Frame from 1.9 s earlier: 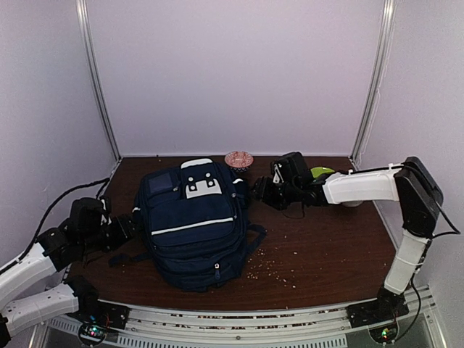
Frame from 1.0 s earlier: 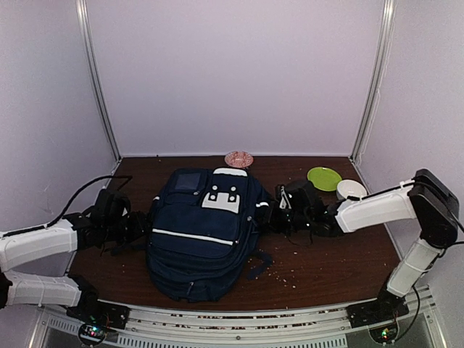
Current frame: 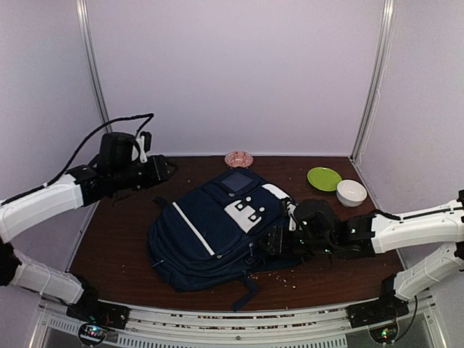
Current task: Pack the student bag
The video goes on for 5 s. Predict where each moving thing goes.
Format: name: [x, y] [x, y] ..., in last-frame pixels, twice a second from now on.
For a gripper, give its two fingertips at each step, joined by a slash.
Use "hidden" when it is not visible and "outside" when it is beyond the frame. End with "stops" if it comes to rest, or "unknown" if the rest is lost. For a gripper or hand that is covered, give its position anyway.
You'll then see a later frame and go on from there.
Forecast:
navy blue backpack: [225, 231] [225, 231] [231, 226] [237, 220] [241, 217] stops
left gripper: [178, 166]/[177, 170] [152, 230]/[152, 235] [164, 215]/[163, 220] [175, 200]/[175, 205] [178, 187]/[177, 192] [158, 195]/[157, 199] [133, 214]/[132, 218] [128, 220]/[127, 225] [141, 223]/[140, 227] [162, 224]/[161, 228] [163, 224]/[162, 228]
right gripper: [256, 240]/[257, 248] [290, 206]/[290, 211] [293, 202]/[294, 207] [296, 198]/[297, 204] [275, 213]/[277, 221] [226, 235]/[229, 244] [188, 237]/[191, 246] [178, 239]/[181, 248] [203, 230]/[209, 237] [224, 226]/[232, 233] [225, 249]/[234, 256]

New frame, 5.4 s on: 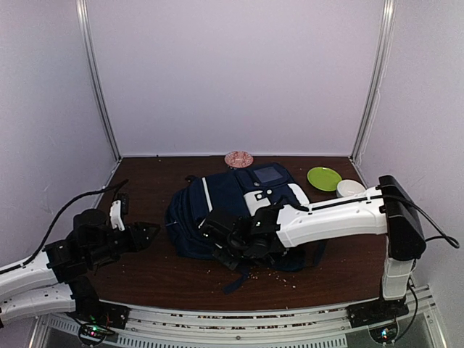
navy blue backpack: [241, 217] [241, 217] [241, 217] [241, 217] [244, 217] [254, 217] [259, 217] stops
left gripper: [160, 226]/[160, 230] [171, 234]/[170, 239] [193, 244]/[192, 251] [238, 254]/[237, 265] [225, 237]/[224, 248] [200, 224]/[199, 231] [211, 226]/[208, 232] [228, 231]/[224, 236] [235, 232]/[231, 237] [236, 231]/[233, 235] [237, 228]/[235, 232]
right gripper: [212, 252]/[221, 260] [218, 238]/[224, 243] [223, 226]/[227, 230] [226, 219]/[229, 223] [227, 220]/[231, 224] [244, 229]/[247, 234] [256, 233]/[259, 237] [261, 233]/[264, 238] [261, 233]/[264, 238] [269, 227]/[271, 232] [280, 242]/[282, 250]

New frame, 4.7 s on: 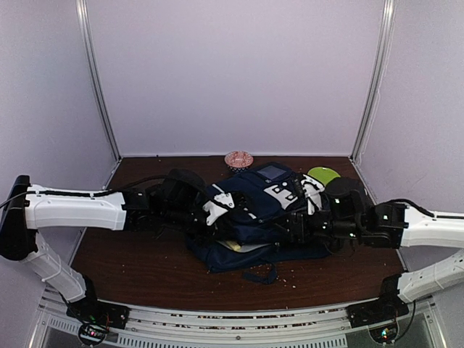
right gripper: [275, 223]/[276, 228] [280, 249]/[282, 257] [272, 245]/[274, 252] [269, 243]/[271, 251] [278, 246]/[279, 253] [277, 246]/[278, 252] [272, 243]/[274, 249] [271, 243]/[273, 249] [275, 243]/[276, 249] [277, 247]/[279, 252] [265, 254]/[267, 259]

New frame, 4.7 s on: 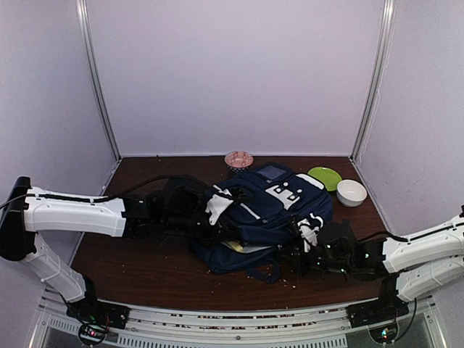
navy blue backpack: [261, 217] [261, 218] [261, 218] [261, 218] [261, 218] [260, 219] [260, 220] [259, 220] [258, 219] [255, 218] [251, 217]
left gripper: [239, 231]/[237, 236] [240, 237]/[238, 241] [238, 239]/[235, 243] [236, 240]/[233, 244] [235, 240]/[233, 246] [230, 236]/[227, 245] [213, 233]/[210, 245] [202, 237]/[200, 246] [192, 243]/[190, 247] [204, 251]/[202, 255] [208, 252]/[207, 257]
right gripper: [278, 250]/[279, 254] [255, 257]/[256, 263] [249, 259]/[251, 264] [244, 260]/[246, 265] [243, 262]/[245, 267] [243, 266]/[245, 271] [243, 261]/[246, 269] [250, 248]/[254, 256] [239, 256]/[244, 262] [225, 239]/[229, 244] [214, 221]/[218, 227]

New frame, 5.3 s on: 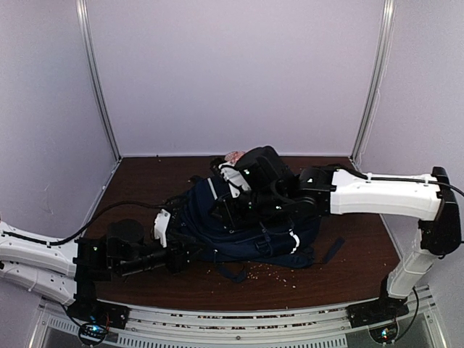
left gripper: [204, 246]/[203, 251] [207, 253]/[206, 258] [215, 256]/[213, 263] [219, 256]/[217, 264] [221, 257]/[217, 265] [221, 257]/[218, 264] [220, 257]/[217, 263] [218, 256]/[215, 262] [215, 255]/[213, 261] stops
right gripper: [210, 209]/[215, 216] [229, 236]/[234, 244] [241, 240]/[246, 248] [250, 236]/[254, 245] [256, 236]/[260, 245] [258, 237]/[261, 246] [258, 238]/[261, 246] [250, 243]/[254, 251] [242, 249]/[247, 257] [227, 250]/[232, 258] [215, 249]/[220, 256]

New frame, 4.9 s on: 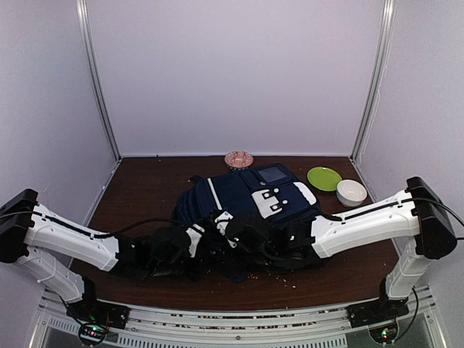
left gripper: [213, 256]/[212, 261] [212, 255]/[211, 260] [212, 255]/[210, 260] [211, 255]/[210, 260] [211, 255]/[210, 260] [211, 253]/[210, 258] [212, 253]/[210, 259] [210, 254]/[209, 259] [206, 254]/[204, 259] [201, 255]/[200, 260] [199, 255]/[197, 260]
right gripper: [213, 249]/[218, 256] [233, 249]/[236, 255] [233, 252]/[236, 257] [230, 251]/[233, 255] [230, 249]/[233, 253] [234, 245]/[237, 249] [241, 245]/[244, 249] [249, 247]/[251, 251] [256, 248]/[258, 252] [260, 249]/[262, 253] [261, 249]/[263, 254]

